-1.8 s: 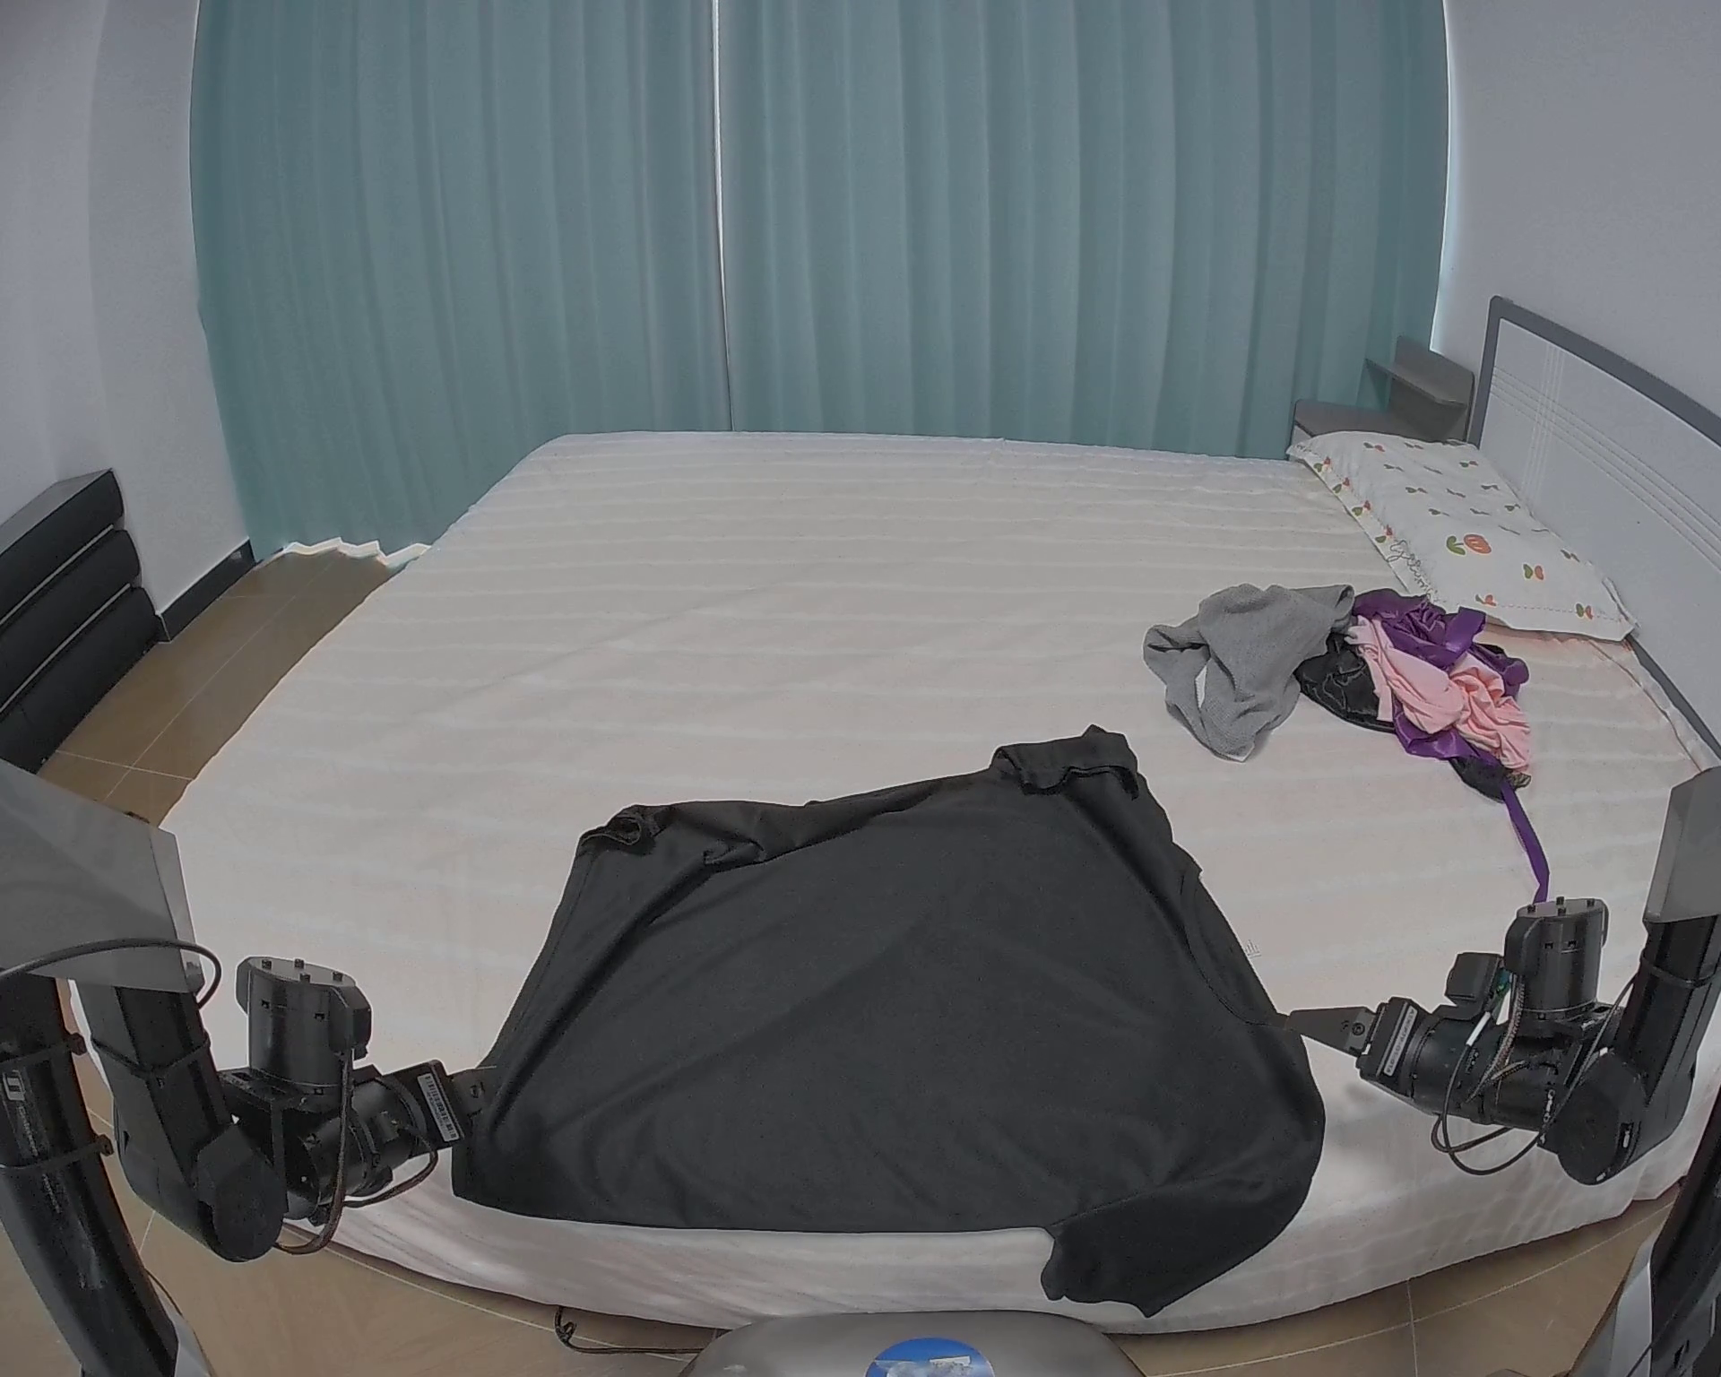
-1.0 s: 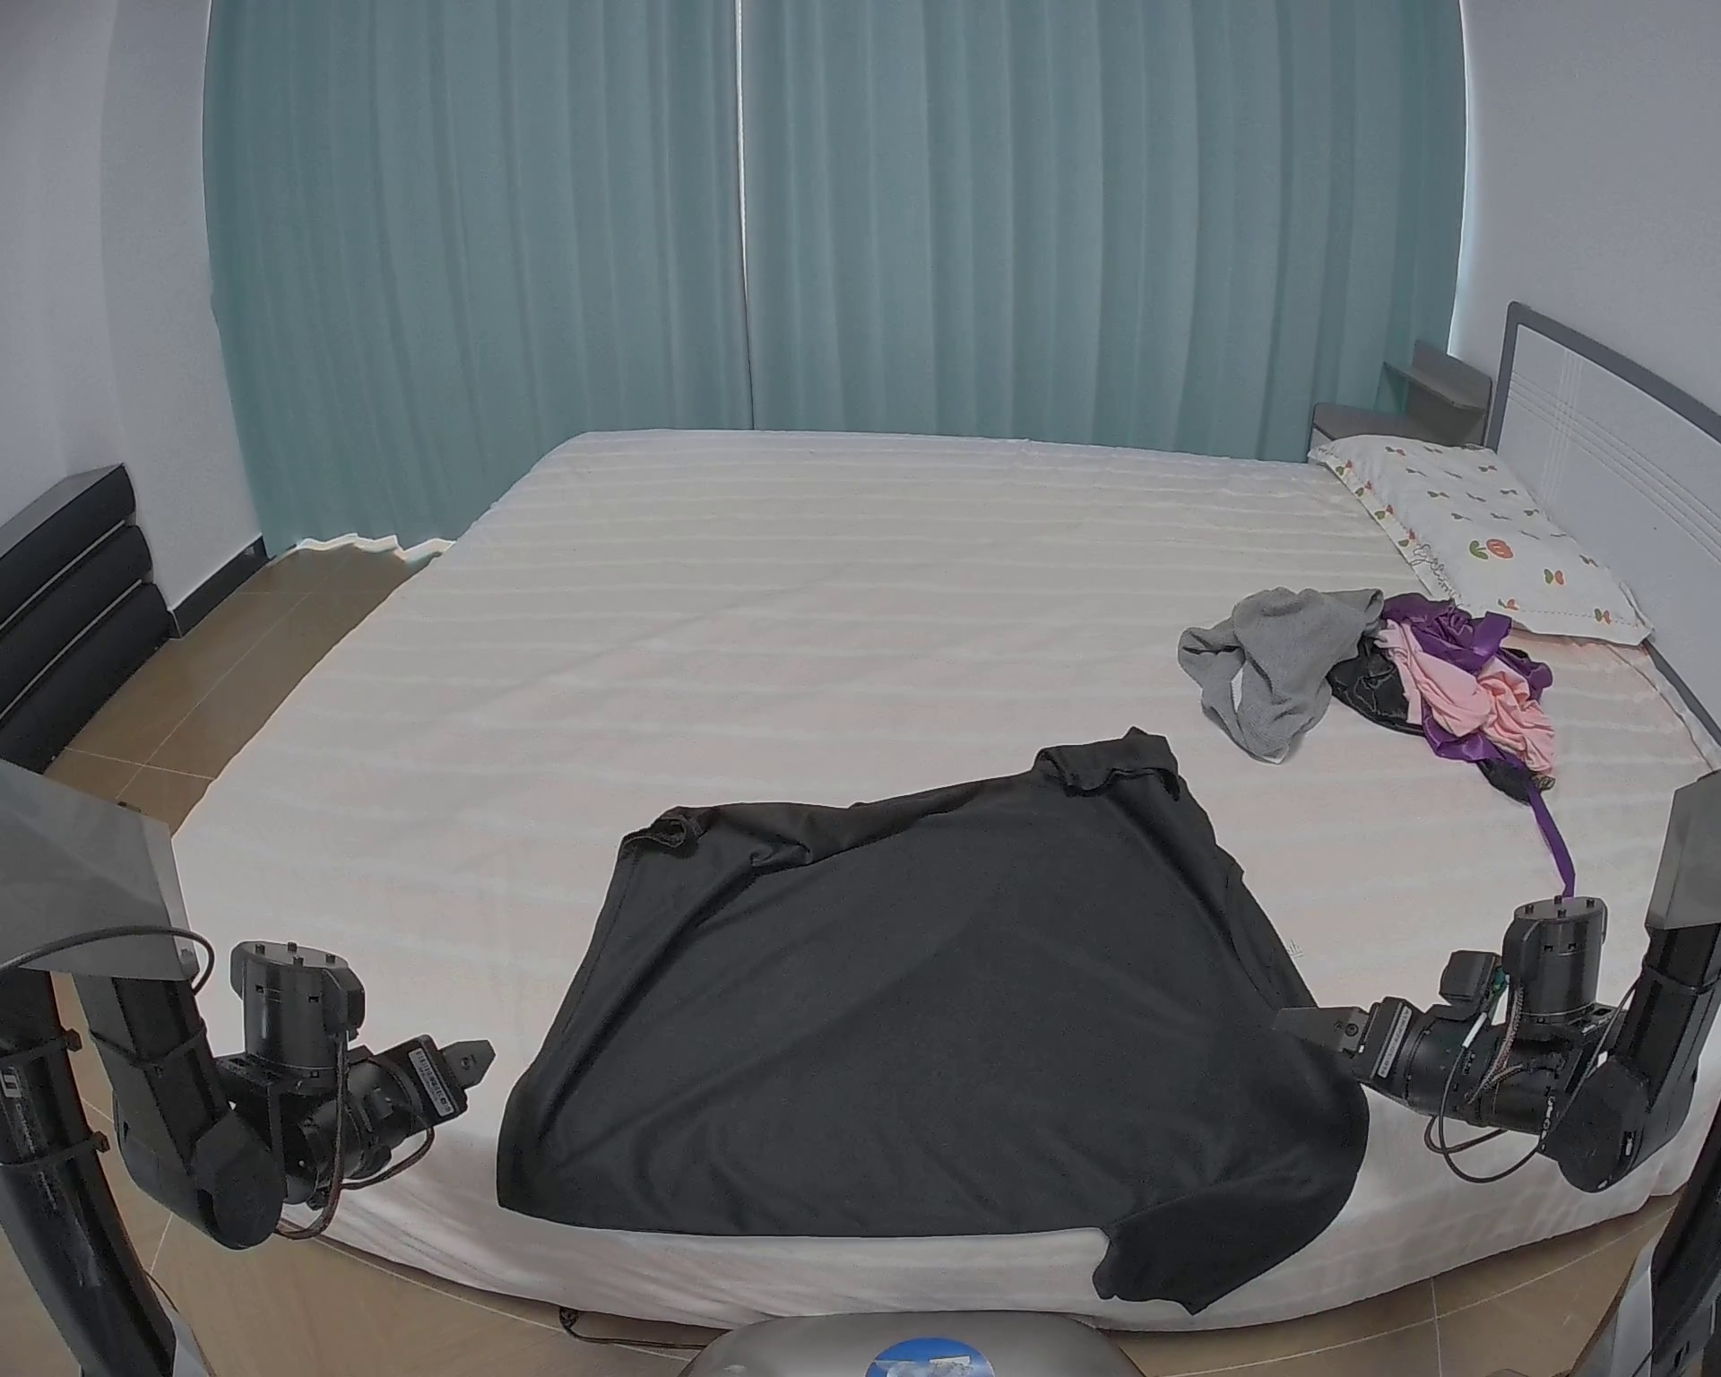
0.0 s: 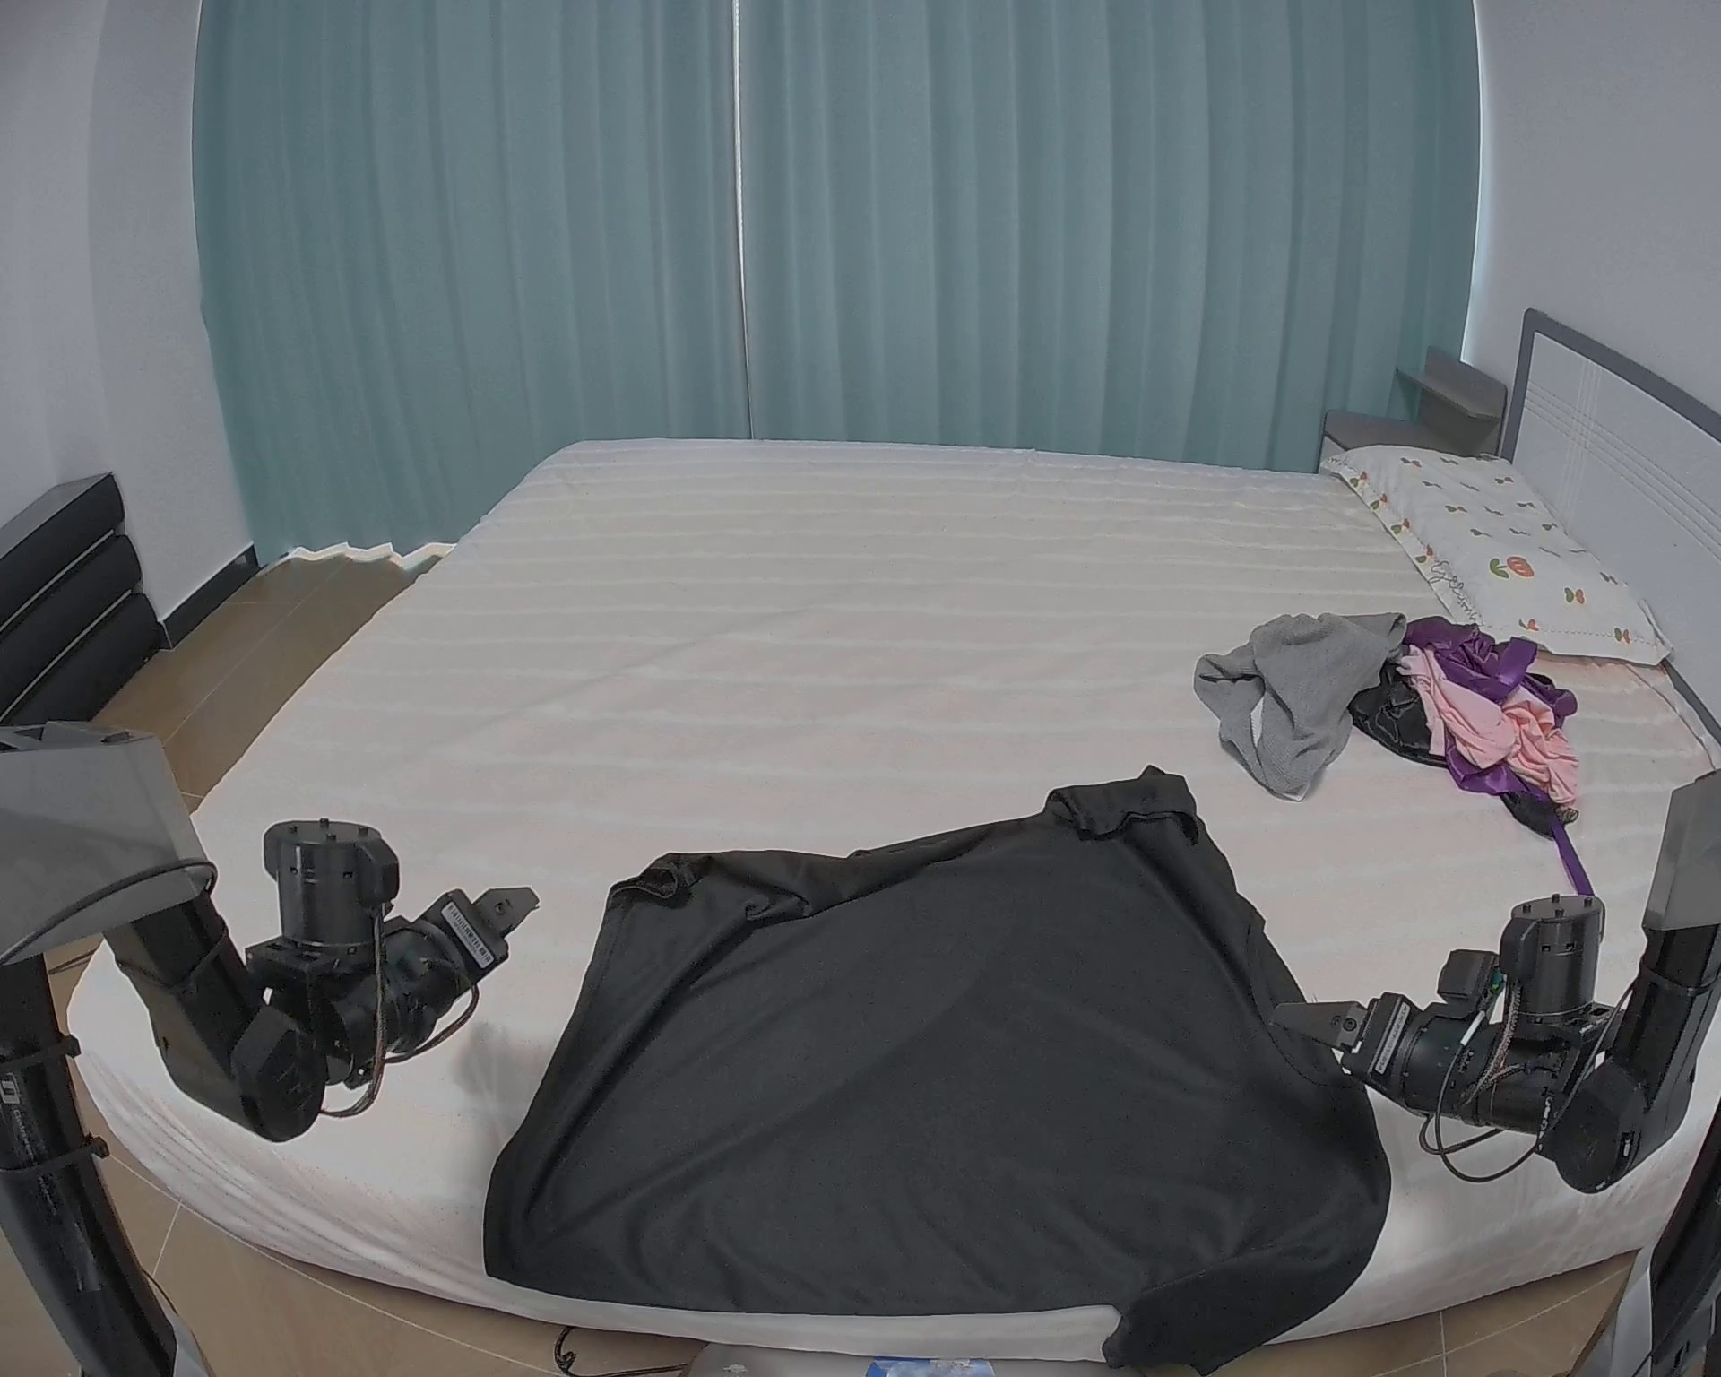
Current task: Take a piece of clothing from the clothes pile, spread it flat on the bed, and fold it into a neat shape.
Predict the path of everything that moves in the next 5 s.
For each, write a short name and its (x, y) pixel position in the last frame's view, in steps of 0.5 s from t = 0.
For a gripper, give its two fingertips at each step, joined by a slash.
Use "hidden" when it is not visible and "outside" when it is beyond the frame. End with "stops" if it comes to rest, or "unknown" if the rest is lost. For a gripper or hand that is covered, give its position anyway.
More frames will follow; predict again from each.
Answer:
black T-shirt: (963, 1081) (963, 1081) (963, 1081) (963, 1081) (963, 1081) (963, 1081) (941, 1073) (936, 1068) stops
robot's left gripper: (446, 975)/(530, 904) (563, 876)/(648, 810) (624, 882)/(701, 814) (637, 905)/(716, 832) (645, 907)/(720, 835) (659, 881)/(667, 874) (610, 807)/(613, 802) (598, 796)/(601, 791) (598, 807)/(601, 802) (588, 812)/(591, 807) (557, 803)/(560, 799)
robot's right gripper: (1278, 1019)/(1345, 1063) (1272, 1025)/(1339, 1070) (1267, 1035)/(1335, 1079) (1261, 1041)/(1329, 1084) (1256, 1048)/(1324, 1090) (1253, 1050)/(1322, 1092) (1251, 1042)/(1320, 1084) (1220, 949)/(1292, 992) (1176, 823)/(1250, 874) (1167, 815)/(1236, 866) (1162, 820)/(1224, 881)

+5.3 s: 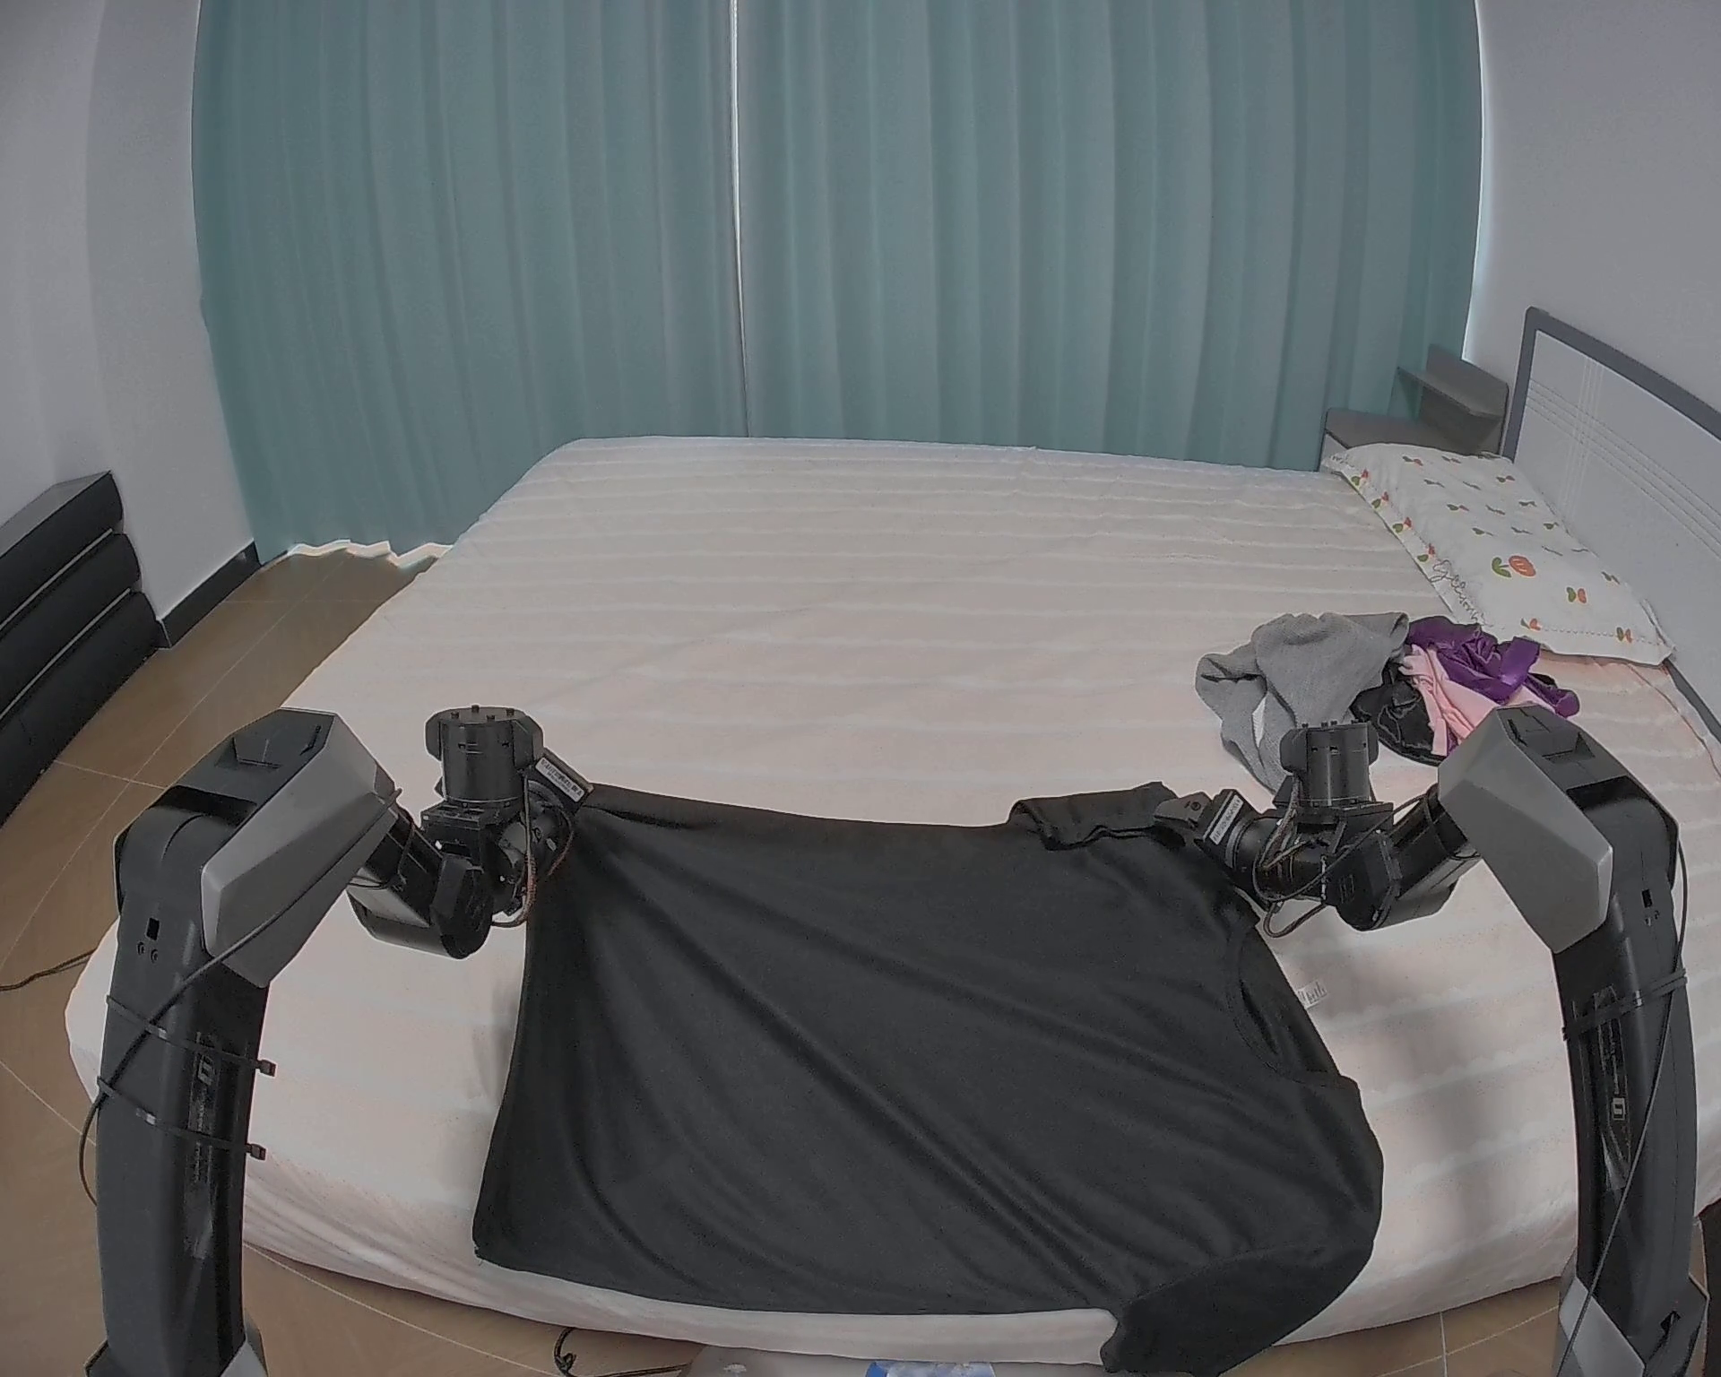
robot's left gripper: (550, 798)/(553, 794) (550, 801)/(554, 797) (559, 790)/(562, 785) (561, 802)/(573, 785) (530, 834)/(586, 755) (505, 867)/(564, 782) (508, 926)/(567, 837) (505, 921)/(564, 831) (508, 931)/(568, 843) (510, 934)/(570, 846) (517, 944)/(578, 859)
robot's right gripper: (1161, 821)/(1222, 880) (1201, 835)/(1205, 838) (1231, 767)/(1234, 771) (1223, 780)/(1230, 788) (1216, 758)/(1273, 823) (1246, 855)/(1304, 922) (1250, 932)/(1292, 971) (1283, 951)/(1287, 954) (1252, 921)/(1321, 972) (1281, 944)/(1285, 947) (1299, 921)/(1303, 924)

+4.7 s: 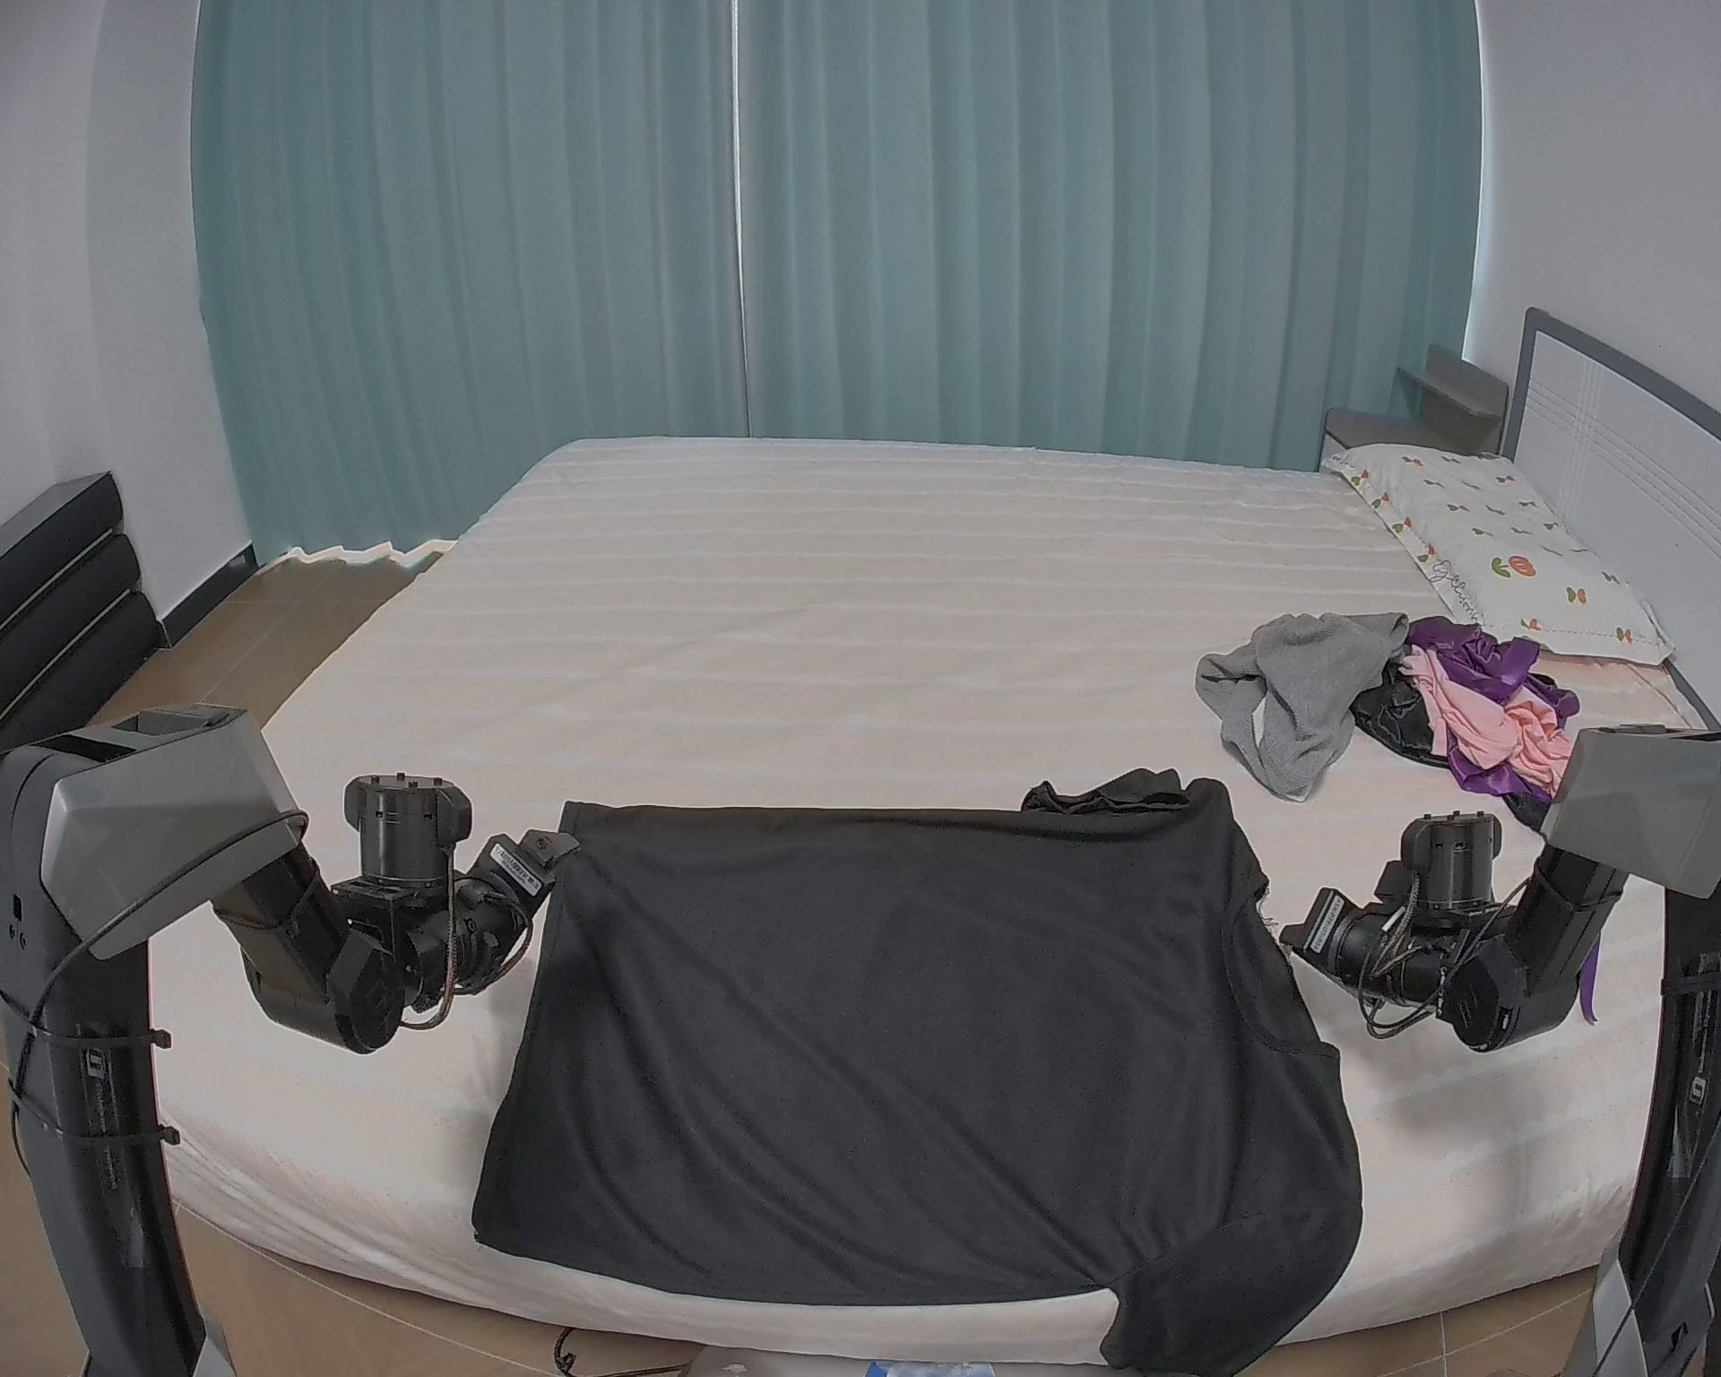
black T-shirt: (922, 1057) (925, 1057) (928, 1057) (928, 1057) (928, 1057) (928, 1057) (926, 1008) (925, 990) stops
robot's left gripper: (511, 936)/(571, 849) (519, 949)/(581, 864) (522, 954)/(584, 870) (522, 954)/(584, 869) (522, 954)/(584, 870) (505, 972)/(568, 884) (481, 1080)/(548, 993) (475, 1139)/(558, 1072) (485, 1157)/(579, 1113) (519, 1148)/(524, 1146) (491, 1167)/(497, 1165)
robot's right gripper: (1284, 940)/(1288, 943) (1312, 915)/(1316, 918) (1329, 913)/(1333, 915) (1325, 937)/(1329, 939) (1316, 941)/(1345, 955) (1306, 932)/(1376, 982) (1314, 981)/(1379, 1031) (1310, 1010)/(1374, 1058) (1308, 1013)/(1372, 1061) (1299, 1032)/(1366, 1076) (1281, 1045)/(1350, 1083)

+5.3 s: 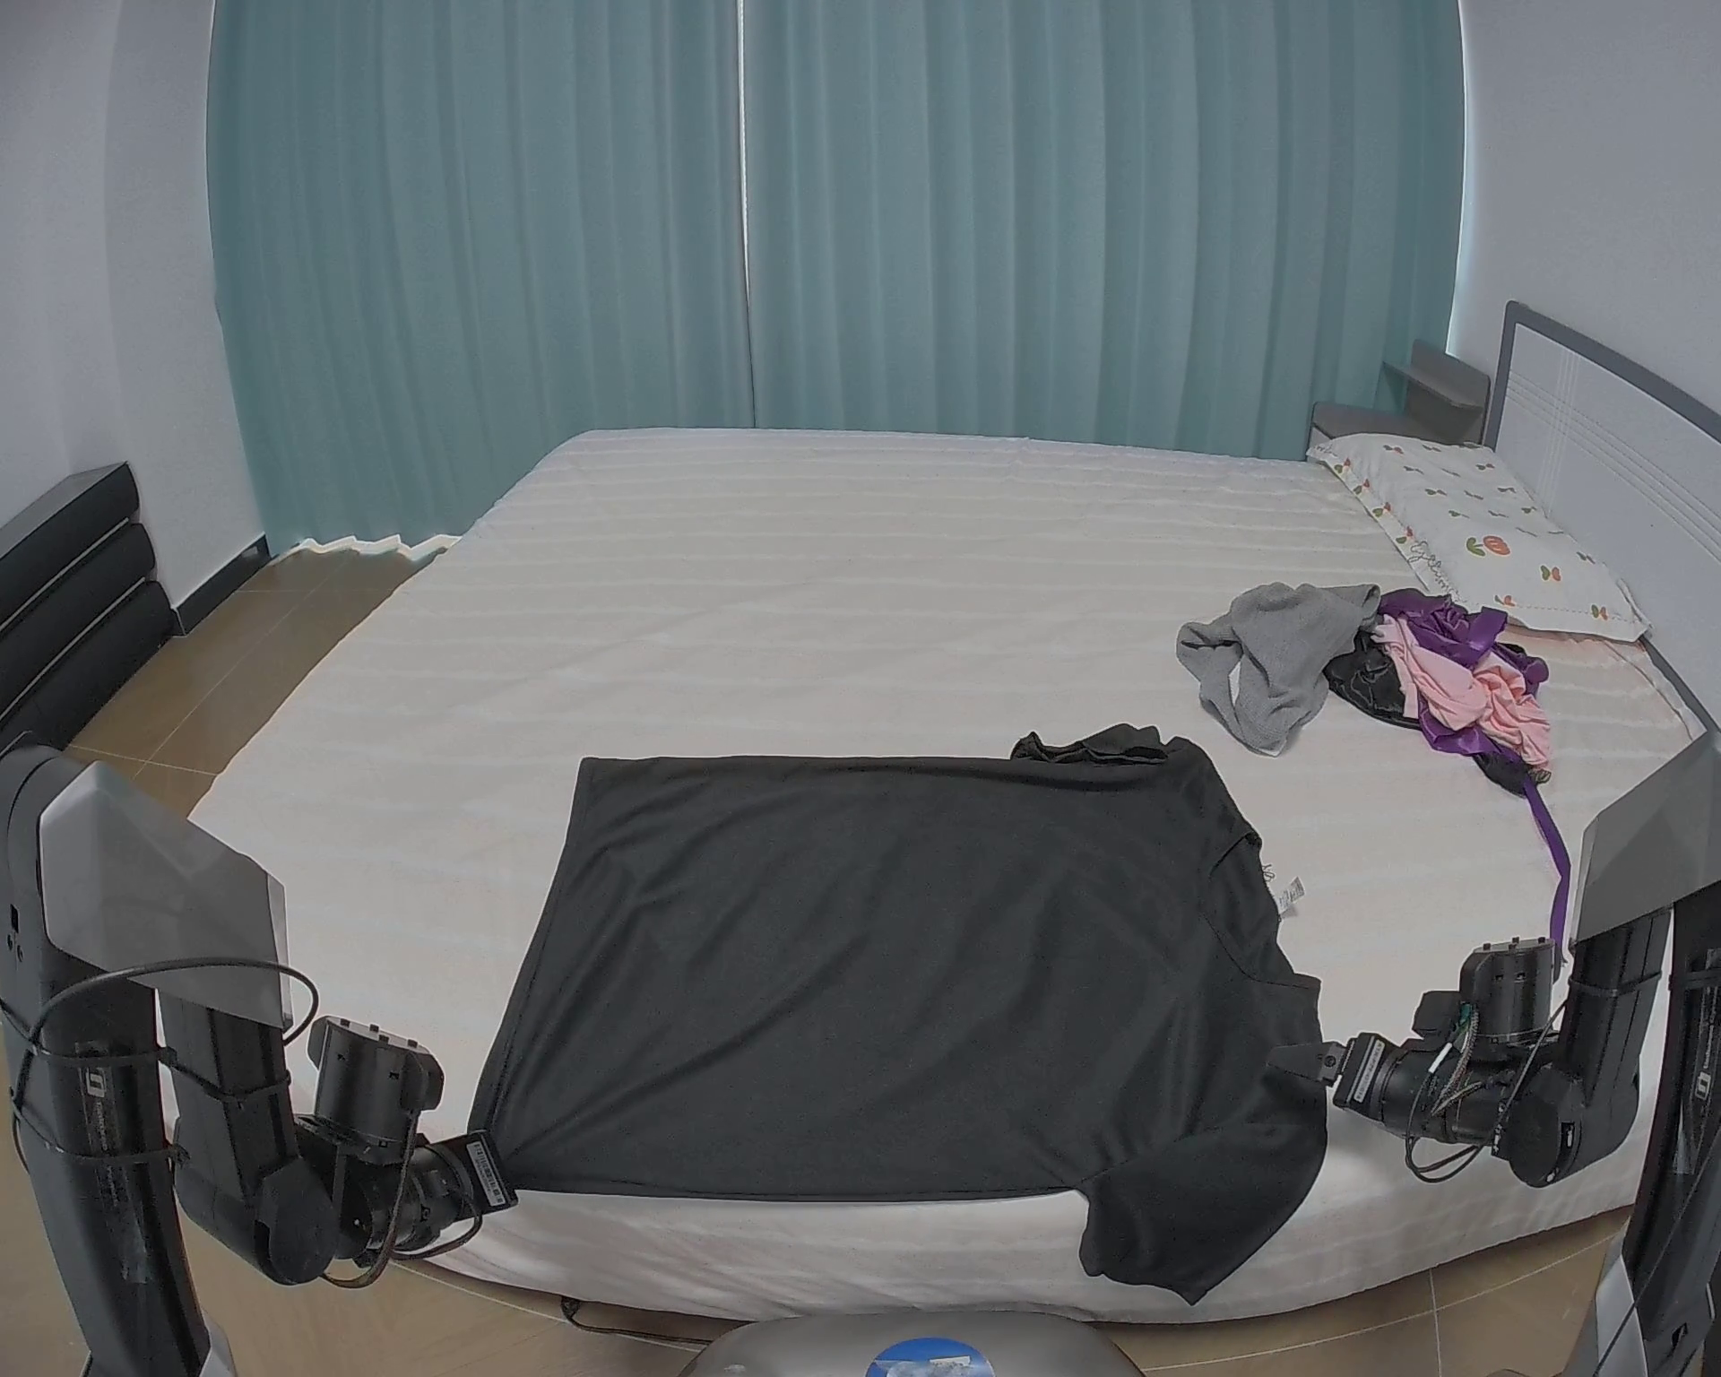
robot's left gripper: (474, 1175)/(480, 1174) (474, 1177)/(480, 1175) (479, 1125)/(485, 1123) (494, 1113)/(499, 1110) (490, 1116)/(495, 1113) (487, 1116)/(493, 1113) (487, 1116)/(493, 1113) (486, 1117)/(491, 1114) (476, 1114)/(481, 1111) (468, 1125)/(474, 1123) (471, 1161)/(477, 1160)
robot's right gripper: (1275, 1061)/(1344, 1098) (1300, 1080)/(1305, 1083) (1311, 993)/(1315, 996) (1280, 962)/(1325, 995) (1276, 1035)/(1332, 1076) (1239, 1113)/(1300, 1143) (1238, 1103)/(1282, 1126) (1295, 1114)/(1299, 1116) (1346, 1108)/(1350, 1109) (1361, 1147)/(1364, 1148) (1374, 1182)/(1379, 1182)

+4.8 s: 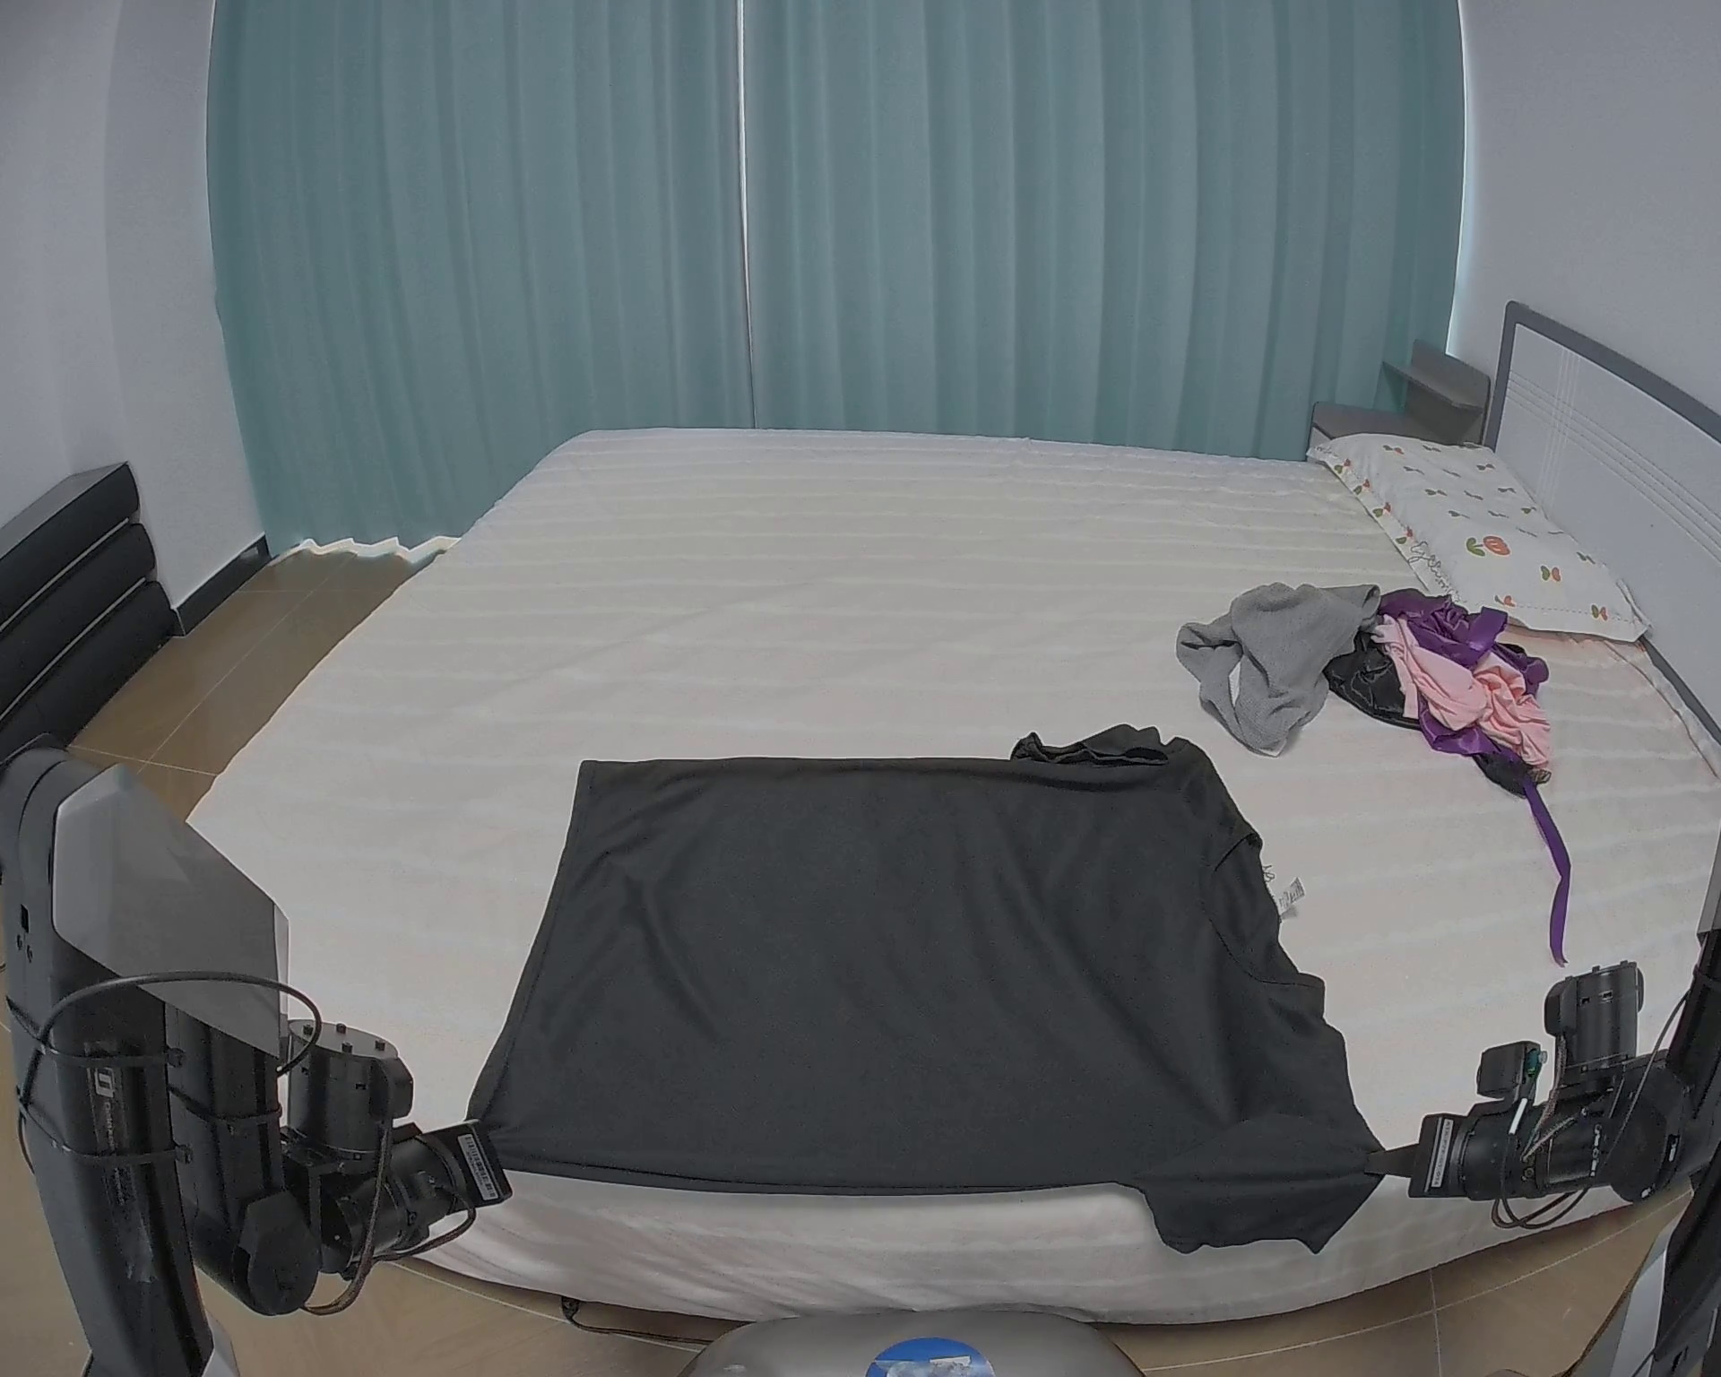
black T-shirt: (925, 982) (926, 1001) (928, 1029) (928, 1047) (927, 1044) (923, 1007) (920, 988) stops
robot's left gripper: (473, 1148)/(479, 1147) (461, 1182)/(467, 1181) (446, 1213)/(453, 1212) (439, 1234)/(445, 1234) (438, 1200)/(445, 1201) (434, 1088)/(441, 1087) (445, 1037)/(451, 1036) (469, 1014)/(476, 1013) (479, 1010)/(485, 1009) (460, 1023)/(466, 1021) (483, 995)/(488, 993)
robot's right gripper: (1372, 1166)/(1376, 1167) (1377, 1196)/(1381, 1196) (1389, 1228)/(1393, 1227) (1404, 1246)/(1409, 1244) (1413, 1233)/(1418, 1230) (1417, 1129)/(1422, 1128) (1395, 1067)/(1399, 1066) (1356, 1033)/(1361, 1032) (1346, 972)/(1350, 973) (1366, 973)/(1371, 973) (1340, 964)/(1346, 964)

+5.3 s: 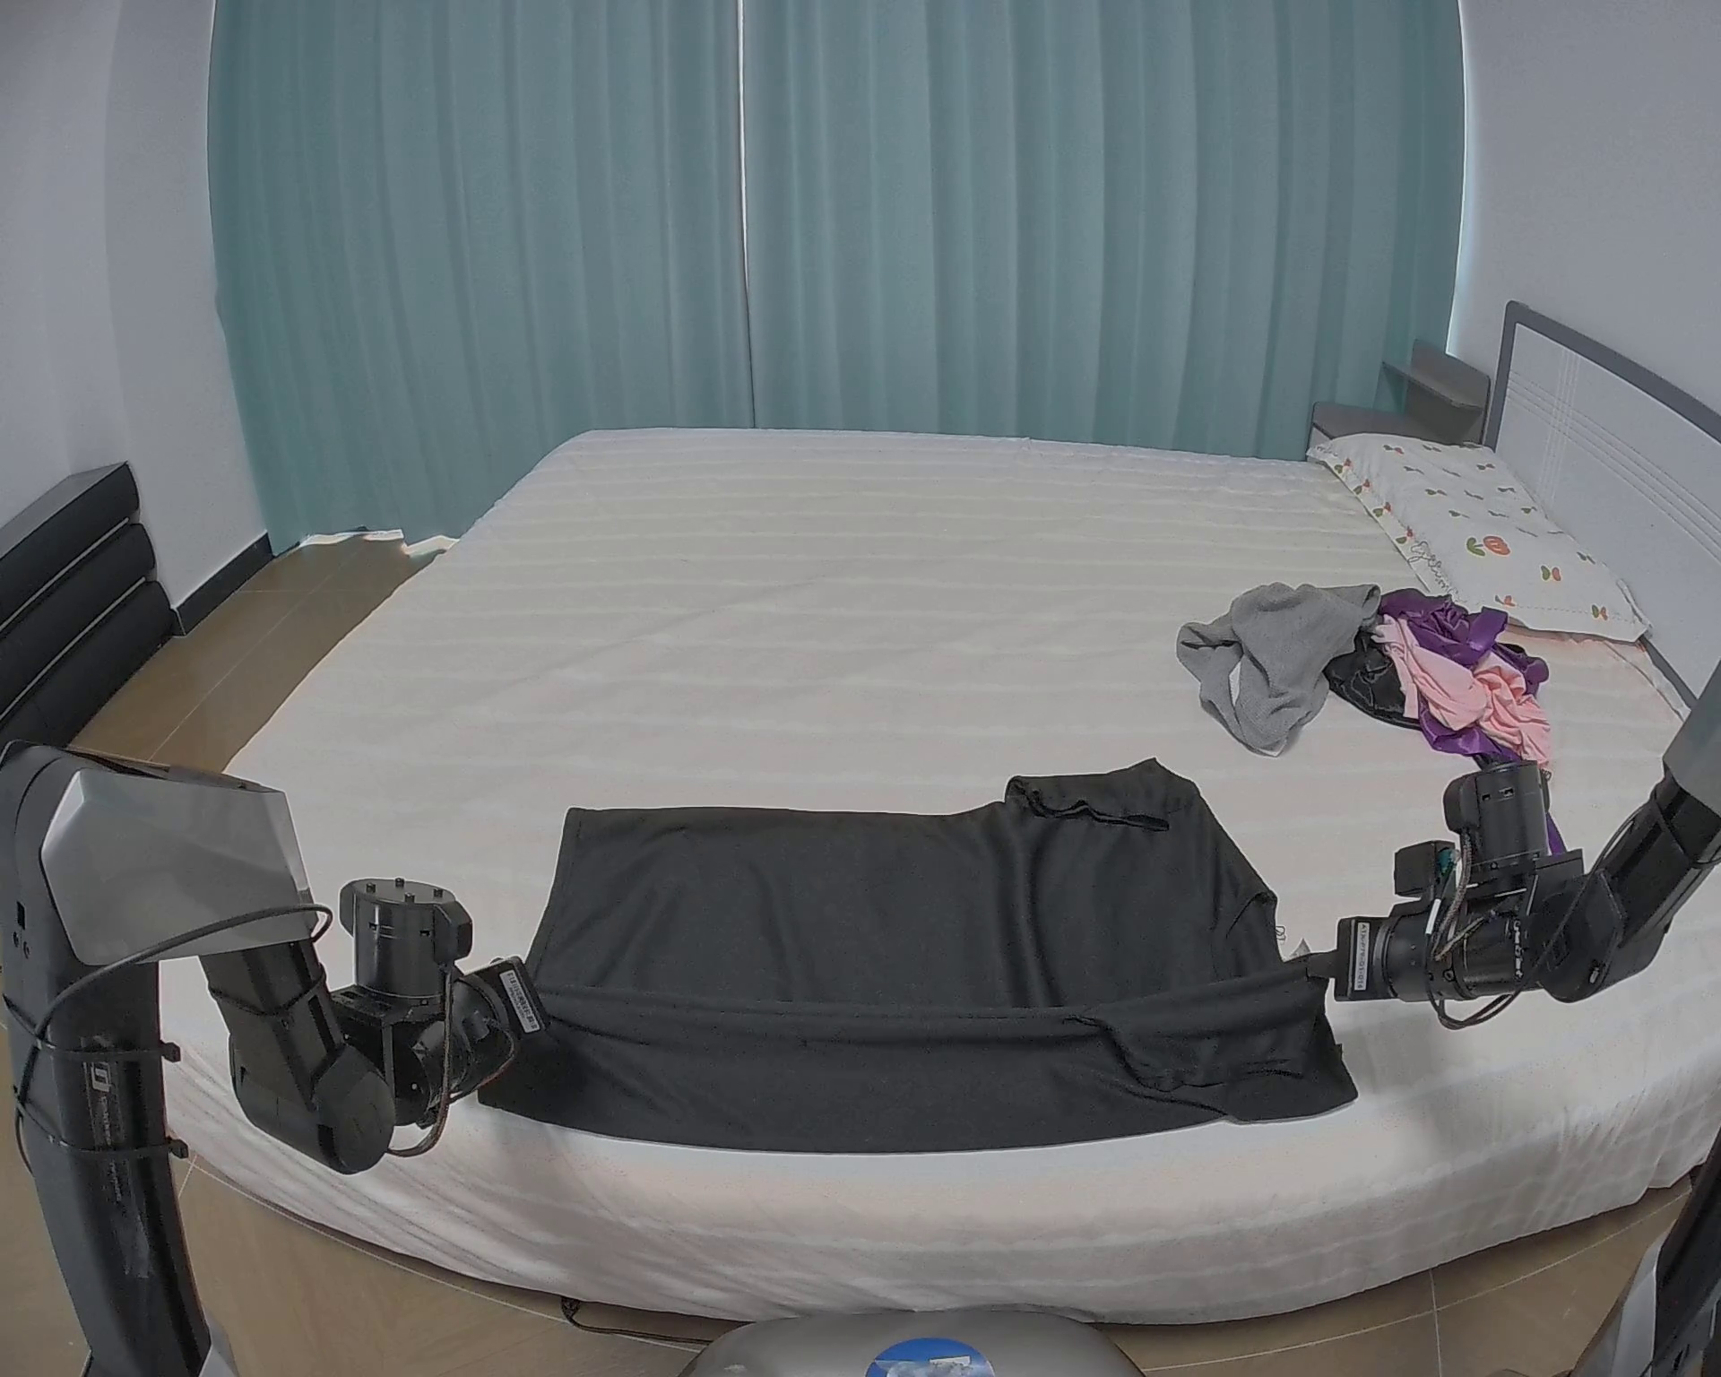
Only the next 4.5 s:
black T-shirt: (917, 979) (917, 979) (917, 993) (917, 1030) (917, 1055) stops
robot's left gripper: (497, 986)/(503, 984) (450, 1001)/(547, 954) (434, 991)/(515, 921) (468, 1012)/(540, 941) (482, 1025)/(561, 976) (492, 1060)/(575, 1027) (523, 1045)/(531, 1041) (492, 1030)/(497, 1028) (463, 1046)/(544, 1008) (497, 1005)/(569, 973)
robot's right gripper: (1315, 971)/(1320, 971) (1259, 962)/(1345, 985) (1279, 955)/(1346, 1004) (1282, 978)/(1347, 1028) (1279, 986)/(1345, 1036) stops

